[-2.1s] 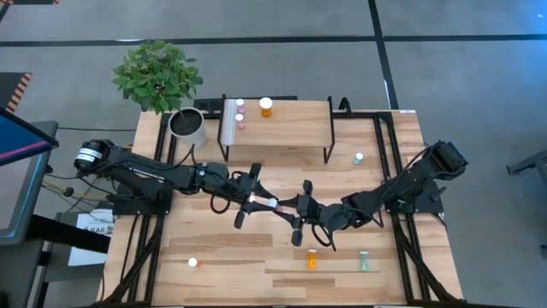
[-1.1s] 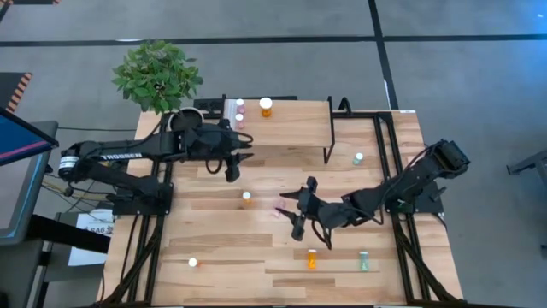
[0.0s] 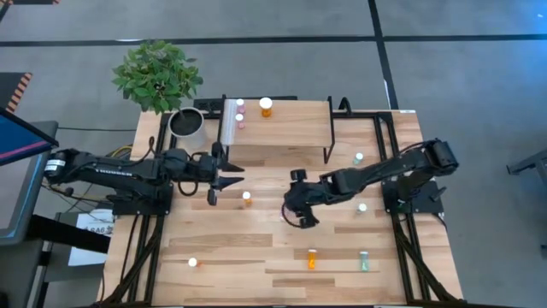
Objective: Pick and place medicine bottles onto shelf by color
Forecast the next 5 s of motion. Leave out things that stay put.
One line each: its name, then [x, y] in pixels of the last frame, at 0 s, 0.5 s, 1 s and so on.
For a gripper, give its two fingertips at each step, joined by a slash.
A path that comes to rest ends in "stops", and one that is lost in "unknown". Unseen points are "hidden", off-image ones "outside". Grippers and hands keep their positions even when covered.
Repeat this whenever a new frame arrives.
pink medicine bottle: [288, 214] hidden hidden hidden hidden [267, 198] [267, 198] [268, 196] [268, 195] [262, 181] [247, 149]
robot's left gripper: [244, 171]/[244, 178] [244, 172]/[244, 179] [244, 173]/[243, 180] [244, 173]/[243, 180] [243, 172]/[241, 185] [254, 176]/[252, 192] [265, 185]/[262, 201] [265, 186]/[262, 200] [264, 190]/[263, 197] [263, 187]/[262, 193] [250, 146]/[252, 152]
robot's right gripper: [289, 208]/[287, 195] [294, 212]/[288, 201] [293, 216]/[287, 205] [289, 214]/[286, 208] [275, 211]/[274, 205] [265, 206]/[265, 200] [264, 202]/[264, 196] [264, 201]/[265, 195] [264, 200]/[264, 194] [264, 203]/[266, 188] [275, 199]/[279, 183]

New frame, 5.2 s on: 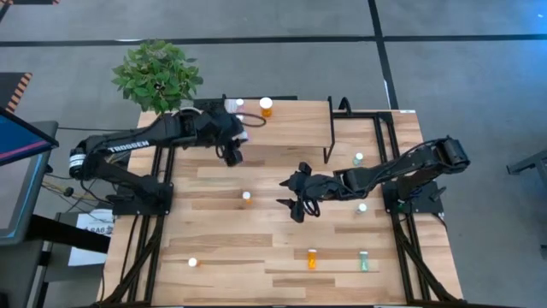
pink medicine bottle: [241, 136] [240, 133] [242, 133] [241, 133] [243, 140] [256, 167] [263, 180] [266, 183] [268, 184] [266, 179] [252, 155]
robot's left gripper: [243, 134]/[245, 140] [239, 131]/[242, 137] [237, 132]/[240, 137] [234, 132]/[236, 138] [239, 139]/[240, 145] [253, 164]/[252, 171] [260, 177]/[258, 184] [262, 180]/[260, 187] [265, 178]/[263, 185] [270, 175]/[269, 182] [250, 147]/[251, 153]
robot's right gripper: [276, 200]/[280, 185] [276, 198]/[280, 183] [276, 199]/[280, 184] [276, 199]/[280, 183] [276, 192]/[281, 176] [275, 189]/[282, 173] [286, 180]/[288, 166] [274, 182]/[277, 168] stops

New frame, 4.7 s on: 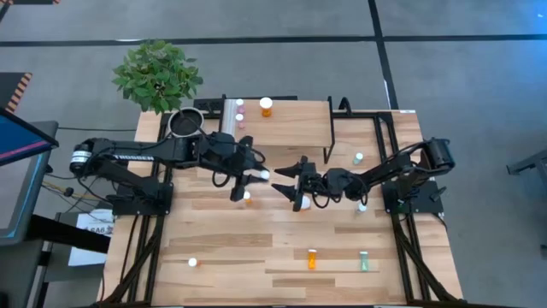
pink medicine bottle: [265, 177] [243, 139] [242, 134] [241, 129] [239, 131] stops
robot's left gripper: [268, 171]/[267, 178] [242, 135]/[245, 142] [240, 129]/[244, 135] [240, 124]/[244, 129] [239, 125]/[242, 130] [235, 127]/[239, 132] [235, 125]/[239, 130] [235, 125]/[239, 130] stops

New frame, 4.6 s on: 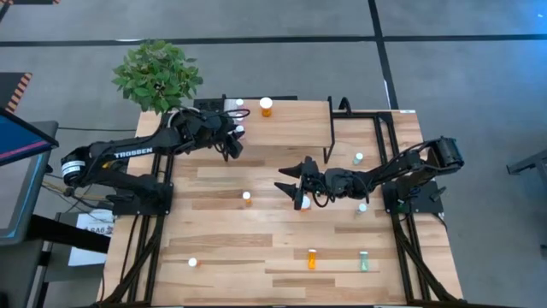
robot's left gripper: [239, 129]/[242, 133] [238, 129]/[241, 133] [234, 127]/[241, 136] [232, 124]/[239, 133] [236, 138]/[240, 151] [244, 167]/[245, 179] [245, 181]/[243, 192] [244, 182]/[243, 193] [244, 182]/[243, 193] [244, 181]/[243, 193] [235, 174]/[234, 186]
robot's right gripper: [274, 183]/[279, 170] [274, 182]/[279, 169] [274, 182]/[279, 169] [274, 182]/[279, 169] [274, 183]/[279, 170] [275, 185]/[280, 172] [274, 189]/[278, 176] [269, 189]/[274, 176] [272, 200]/[277, 185] [275, 205]/[281, 191] [287, 213]/[293, 199]

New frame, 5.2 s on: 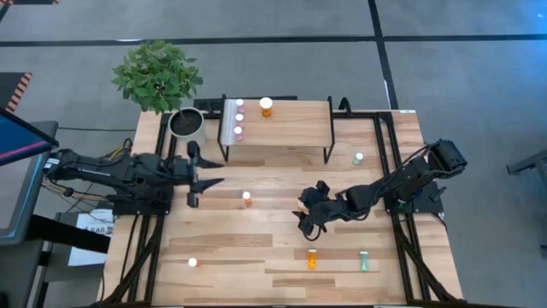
large orange medicine bottle: [303, 204] [303, 204] [303, 204] [302, 204] [296, 200] [289, 196] [281, 176] [268, 133] [262, 120] stops
robot's right gripper: [292, 212]/[299, 199] [294, 206]/[301, 194] [296, 204]/[304, 192] [299, 207]/[306, 195] [299, 207]/[307, 196] [297, 206]/[303, 197] [272, 175]/[278, 165] [265, 129]/[272, 120] [259, 120]/[266, 111] [261, 124]/[269, 115] [259, 128]/[266, 120]

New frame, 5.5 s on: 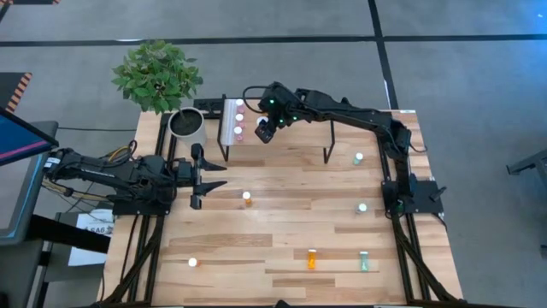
robot's left gripper: [227, 170]/[227, 181] [227, 170]/[227, 181] [227, 170]/[227, 181] [227, 171]/[227, 183] [227, 173]/[227, 184] [227, 173]/[227, 184] [228, 173]/[227, 185] [229, 171]/[229, 182] [234, 173]/[234, 184] [219, 162]/[220, 173] [215, 160]/[216, 171]
robot's right gripper: [259, 128]/[266, 120] [258, 129]/[266, 119] [258, 129]/[266, 120] [263, 121]/[271, 112] [273, 145]/[281, 133] [269, 194]/[275, 182] [274, 200]/[279, 188] [270, 197]/[276, 186] [270, 202]/[274, 190] [294, 203]/[300, 190] [337, 181]/[349, 175]

